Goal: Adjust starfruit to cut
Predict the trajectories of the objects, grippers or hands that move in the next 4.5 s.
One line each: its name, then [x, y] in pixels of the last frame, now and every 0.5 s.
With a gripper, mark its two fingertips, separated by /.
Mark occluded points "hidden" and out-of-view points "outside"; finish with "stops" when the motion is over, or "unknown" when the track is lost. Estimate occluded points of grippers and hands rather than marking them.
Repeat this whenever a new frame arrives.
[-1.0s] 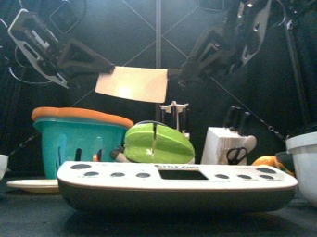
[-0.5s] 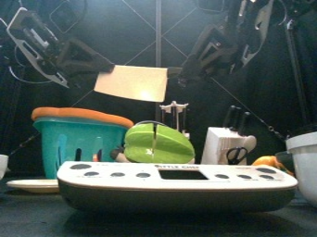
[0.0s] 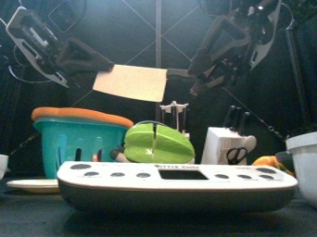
green toy starfruit: [158, 144] [158, 144] [158, 144] [158, 145] [157, 146] [158, 145] [163, 141] [168, 137] [168, 141] [166, 145]
toy cleaver with dark handle: [137, 82] [114, 77] [109, 76] [107, 76] stops
left gripper: [113, 66]/[110, 71] [92, 64]/[89, 68] [88, 64]/[86, 68] stops
right gripper: [189, 74]/[193, 94] [189, 90]/[190, 108] [168, 127]/[174, 131] [157, 156]/[166, 149] [158, 161]/[170, 152] [162, 159]/[178, 151] [163, 152]/[185, 147] [165, 144]/[192, 144] [158, 145]/[193, 147] [151, 148]/[192, 151]

